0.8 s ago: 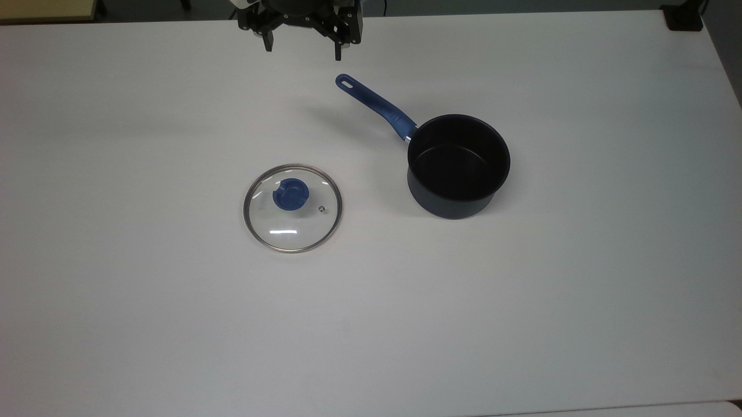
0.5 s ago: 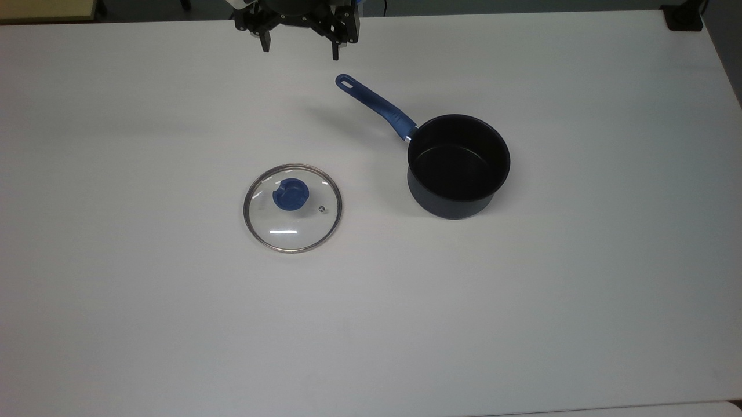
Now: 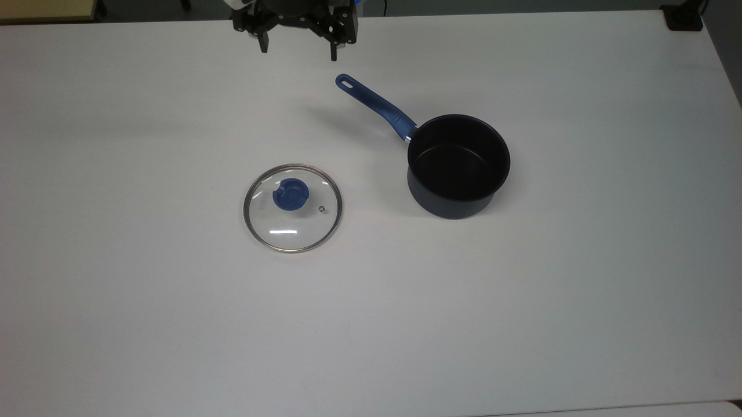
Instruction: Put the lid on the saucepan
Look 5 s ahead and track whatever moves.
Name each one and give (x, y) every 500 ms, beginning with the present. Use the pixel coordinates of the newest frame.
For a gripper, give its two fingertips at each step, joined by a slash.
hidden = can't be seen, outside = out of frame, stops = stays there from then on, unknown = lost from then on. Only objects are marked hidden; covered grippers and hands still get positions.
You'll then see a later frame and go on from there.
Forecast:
glass lid with blue knob: (293, 207) (293, 207) (293, 207) (293, 207) (296, 209) (295, 207) (287, 194) (316, 176) (397, 161) (452, 151) (465, 151)
gripper: (268, 48)/(331, 55) (216, 87)/(276, 100) (225, 143)/(275, 165) (255, 173)/(300, 199) (279, 191)/(319, 212) (283, 196)/(311, 210) (267, 179)/(296, 195) (289, 158)/(321, 173) (383, 146)/(417, 158) (438, 134)/(472, 144) (460, 132)/(494, 140)

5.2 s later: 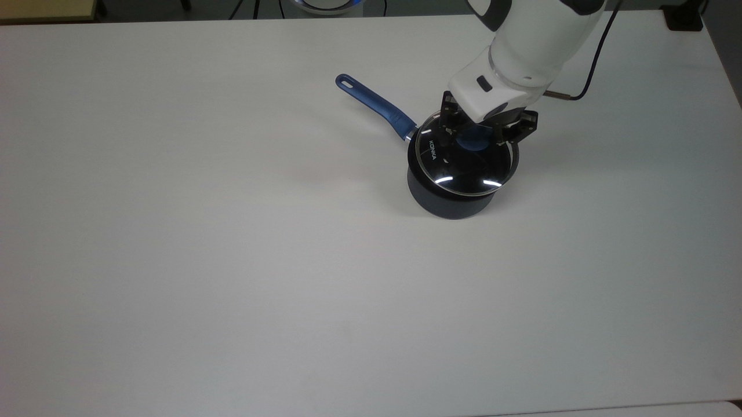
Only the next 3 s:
gripper: (456, 136)/(489, 144) (448, 141)/(481, 150) (444, 142)/(479, 151) (437, 136)/(489, 151) (391, 111)/(449, 129) (292, 85)/(352, 97) (240, 59)/(301, 72)

